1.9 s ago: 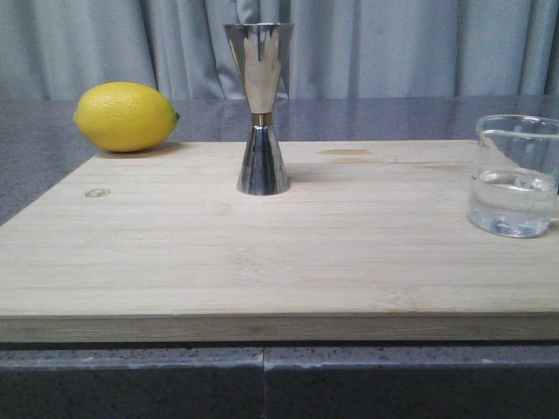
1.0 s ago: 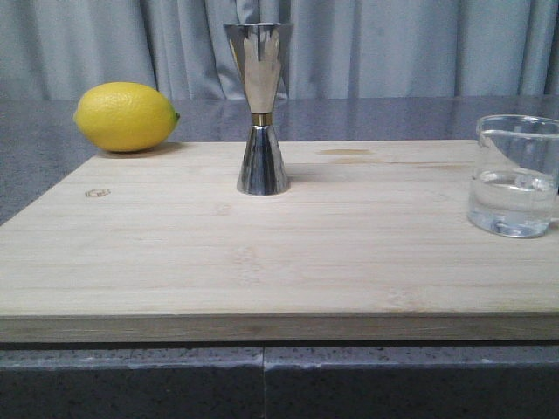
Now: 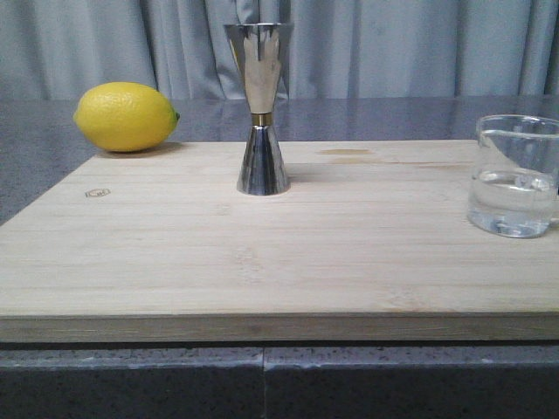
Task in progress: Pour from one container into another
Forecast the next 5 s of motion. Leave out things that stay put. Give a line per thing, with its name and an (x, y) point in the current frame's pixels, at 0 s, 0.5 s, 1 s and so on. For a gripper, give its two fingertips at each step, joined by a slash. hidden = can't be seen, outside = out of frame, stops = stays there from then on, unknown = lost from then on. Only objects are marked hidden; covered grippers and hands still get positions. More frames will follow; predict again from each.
robot's left gripper: outside outside outside outside outside outside outside outside (133, 61)/(158, 69) (194, 108)/(208, 117) (242, 97)/(257, 103)

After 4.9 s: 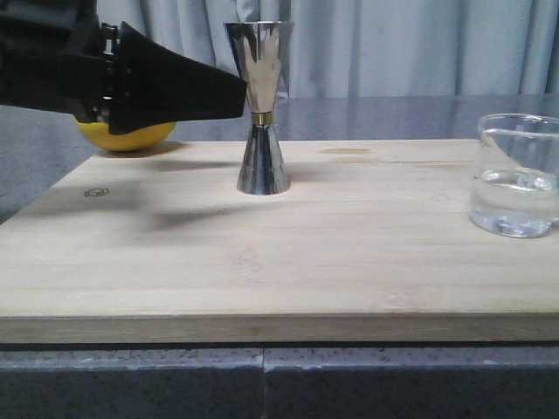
steel double-cone jigger: (261, 110) (261, 110) (261, 110) (261, 110) (262, 109) (264, 109) (265, 109) (265, 108) (267, 93) (270, 71) (271, 30)
robot's left gripper: (228, 92)/(242, 97) (271, 113)/(286, 120) (271, 116)/(283, 122) (271, 121)/(278, 125) (270, 126)/(278, 130) (294, 137)/(302, 142) (298, 127)/(306, 131) (299, 127)/(304, 129) (303, 122)/(306, 124) (307, 83)/(311, 83) (307, 37)/(311, 36)

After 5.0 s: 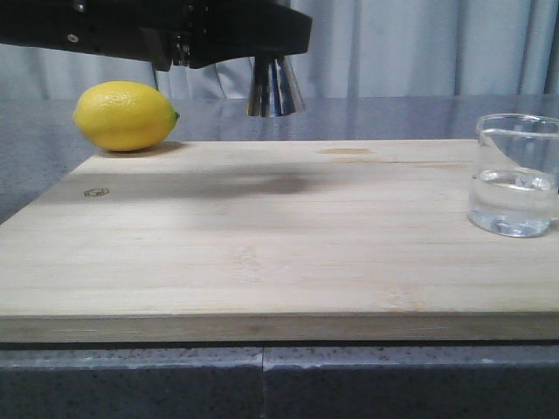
steel double-cone jigger: (271, 30) (271, 31) (270, 34) (270, 37) (270, 40) (270, 41) (269, 42) (269, 43) stops
robot's left gripper: (307, 37)/(311, 36) (307, 38)/(311, 36) (307, 39)/(311, 38) (307, 40)/(311, 39) (307, 46)/(311, 46) (307, 47)/(311, 46) (307, 49)/(310, 48) (307, 49)/(310, 49) (307, 49)/(310, 49) (307, 49)/(310, 49) (307, 53)/(310, 53)
robot's right gripper: outside outside outside outside outside (514, 184)/outside (467, 193)/(525, 174) (487, 194)/(547, 176) (481, 195)/(541, 176) (448, 194)/(505, 177) (448, 184)/(495, 171)

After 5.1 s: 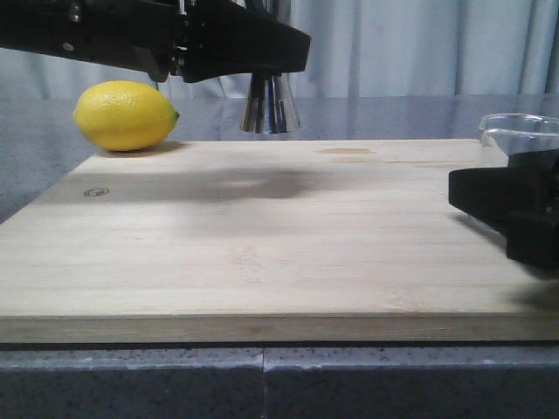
steel double-cone jigger: (268, 47) (268, 47) (272, 46) (281, 47) (297, 50) (313, 53) (322, 53) (335, 52) (335, 52) (343, 52) (352, 52)
small clear glass cup: (518, 175) (519, 172) (497, 141) (474, 111) hidden hidden hidden hidden hidden hidden hidden
robot's left gripper: (307, 53)/(310, 53) (307, 53)/(310, 53) (307, 53)/(310, 53) (322, 53)/(325, 53) (336, 59)/(339, 59) (360, 63)/(364, 64) (367, 65)/(372, 65) (379, 66)/(384, 66) (383, 67)/(387, 67) (394, 68)/(399, 68) (401, 69)/(406, 69)
robot's right gripper: (448, 184)/(494, 171) (451, 179)/(492, 168) (433, 151)/(473, 141) (394, 83)/(434, 74) outside outside outside outside outside outside outside

